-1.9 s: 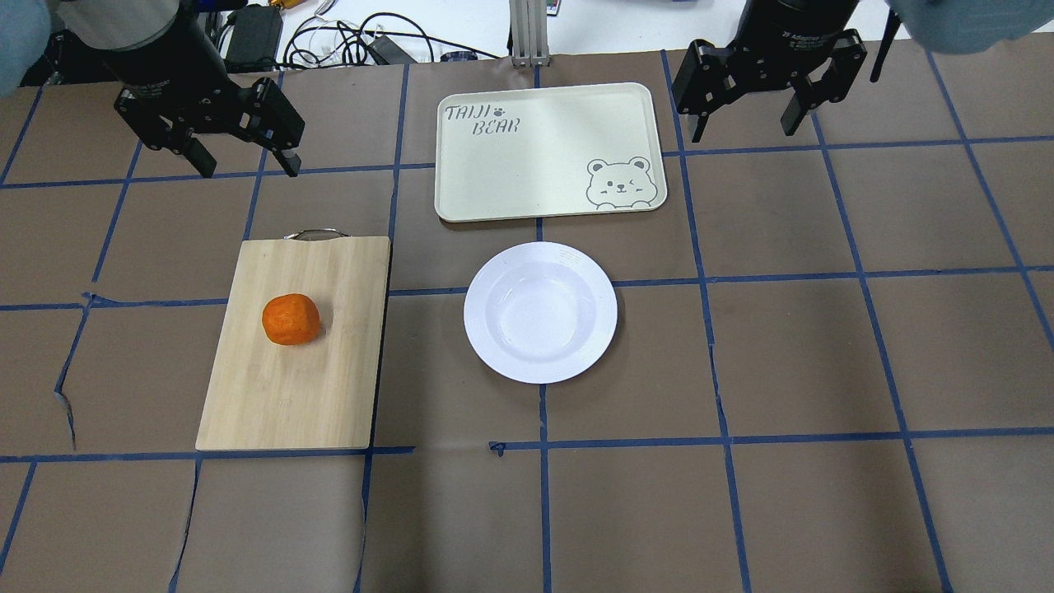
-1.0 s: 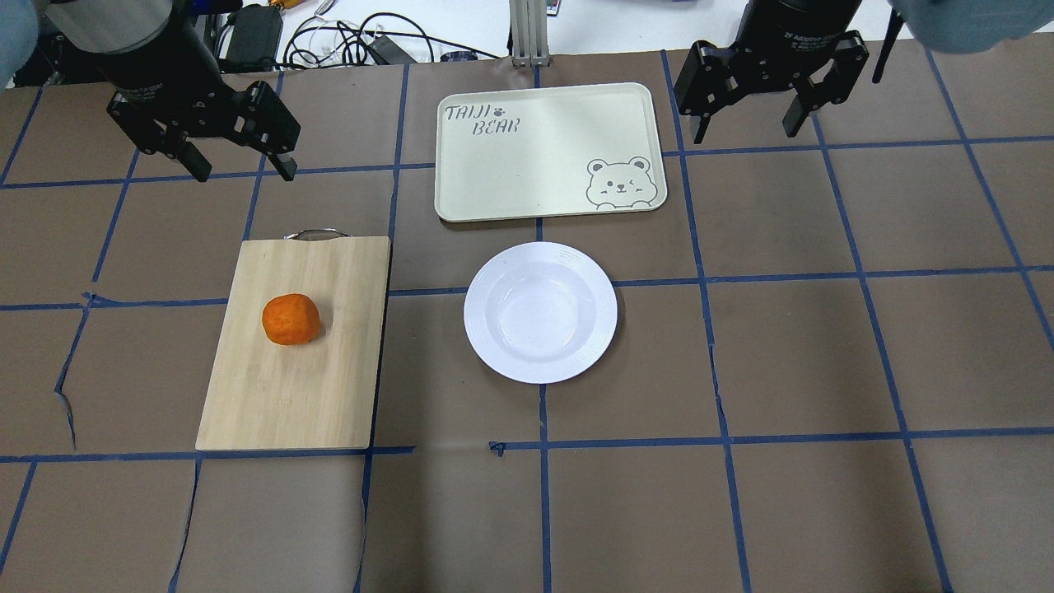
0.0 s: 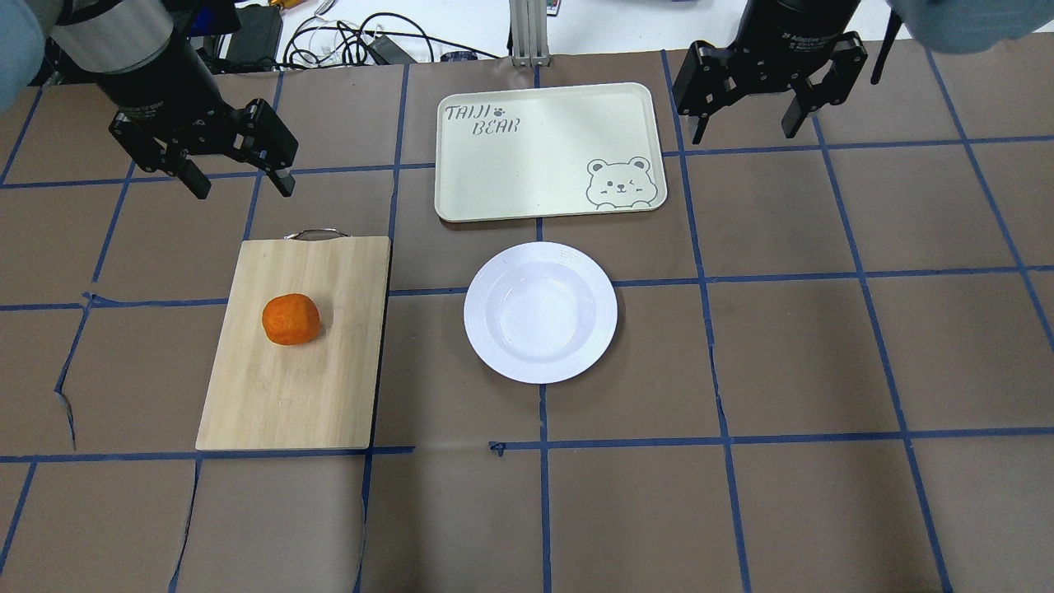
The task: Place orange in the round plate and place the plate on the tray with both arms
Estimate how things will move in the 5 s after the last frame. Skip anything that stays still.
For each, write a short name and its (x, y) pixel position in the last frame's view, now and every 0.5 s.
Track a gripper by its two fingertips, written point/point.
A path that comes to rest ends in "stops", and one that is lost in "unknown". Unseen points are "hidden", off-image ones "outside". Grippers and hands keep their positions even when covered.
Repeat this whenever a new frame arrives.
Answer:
orange: (292, 320) (292, 320) (292, 320) (292, 320) (292, 320) (292, 320) (290, 321) (290, 311) (365, 252) (462, 259) (490, 269)
robot's left gripper: (208, 193)/(286, 190) (205, 200)/(283, 198) (199, 262)/(272, 259) (213, 279)/(280, 273) (237, 293)/(299, 281) (254, 314)/(314, 302) (260, 324)/(317, 311) (269, 315)/(313, 302) (340, 264)/(382, 242) (447, 272)/(488, 248) (494, 291)/(534, 270)

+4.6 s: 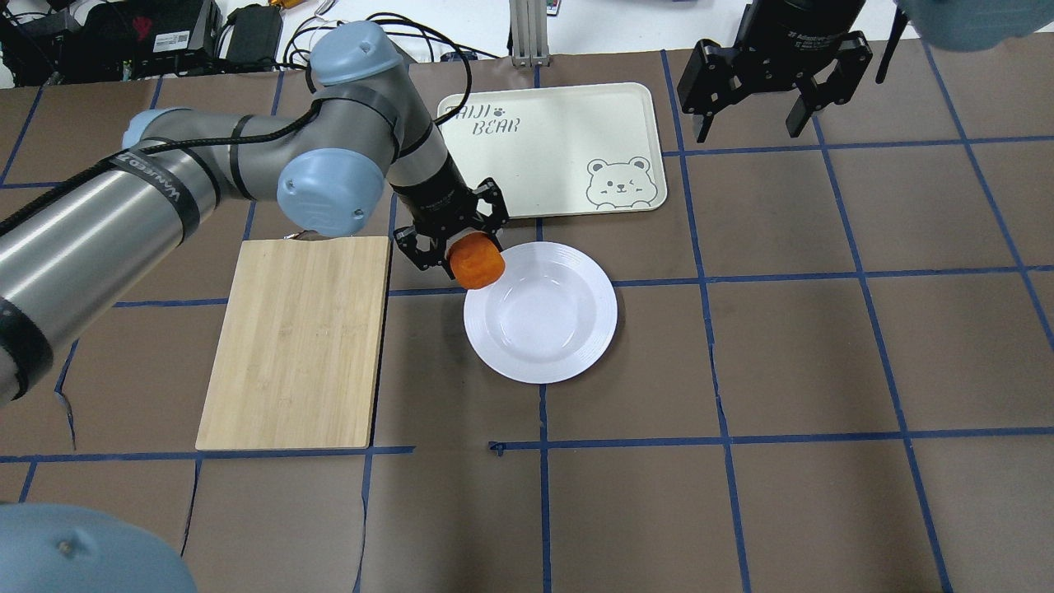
orange: (474, 260) (493, 270) (511, 280) (529, 290) (530, 290) (529, 288) (527, 287) (527, 287) (521, 280) (513, 272) (506, 261)
white round plate: (540, 311) (540, 311) (540, 311) (540, 311) (540, 311) (540, 311) (540, 311) (540, 311) (535, 306) (529, 298) (524, 289)
robot's left gripper: (456, 274)/(497, 250) (497, 293)/(537, 272) (493, 286)/(545, 261) (377, 203)/(438, 184) (251, 172)/(317, 160) (222, 163)/(292, 151) (219, 170)/(291, 158) (229, 197)/(305, 186) (212, 224)/(293, 216) (204, 225)/(284, 222) (199, 224)/(280, 223)
robot's right gripper: (701, 136)/(786, 132) (701, 137)/(787, 132) (689, 145)/(771, 143) (670, 171)/(741, 179) (622, 219)/(679, 236) (601, 267)/(651, 284) (579, 283)/(627, 300) (568, 304)/(616, 320) (564, 316)/(608, 329) (577, 320)/(586, 323) (566, 300)/(569, 302)

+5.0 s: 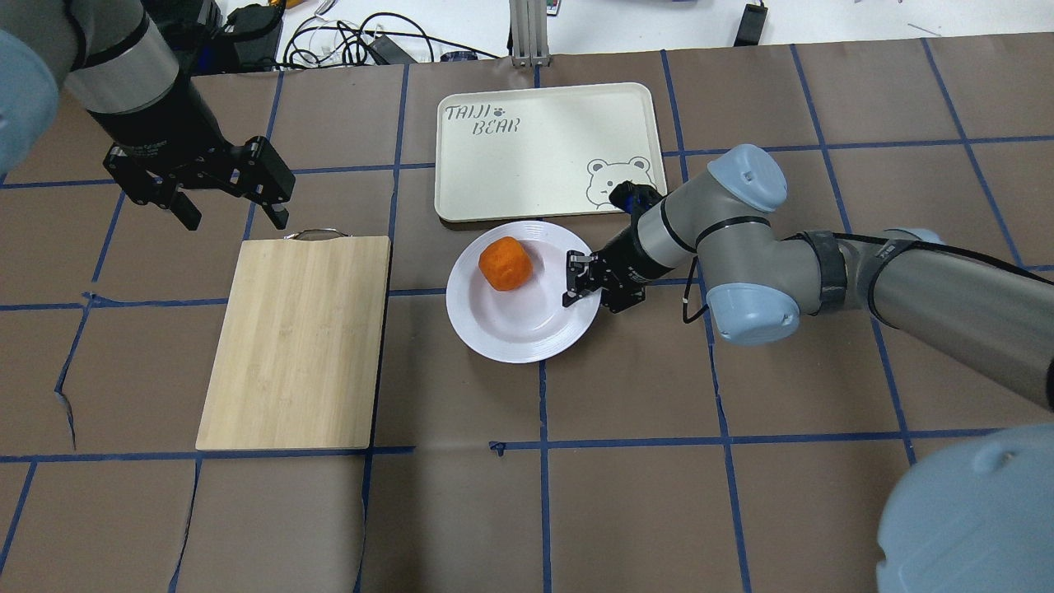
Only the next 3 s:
orange: (506, 264) (519, 212) (532, 161) (543, 123) (546, 128) stops
white round plate: (524, 292) (531, 235) (539, 178) (546, 136) stops
robot's right gripper: (567, 302)/(570, 304) (560, 226)/(563, 228) (561, 153)/(564, 155) (585, 152)/(588, 154) (601, 128)/(629, 141) (648, 119)/(712, 122) (665, 136)/(748, 126)

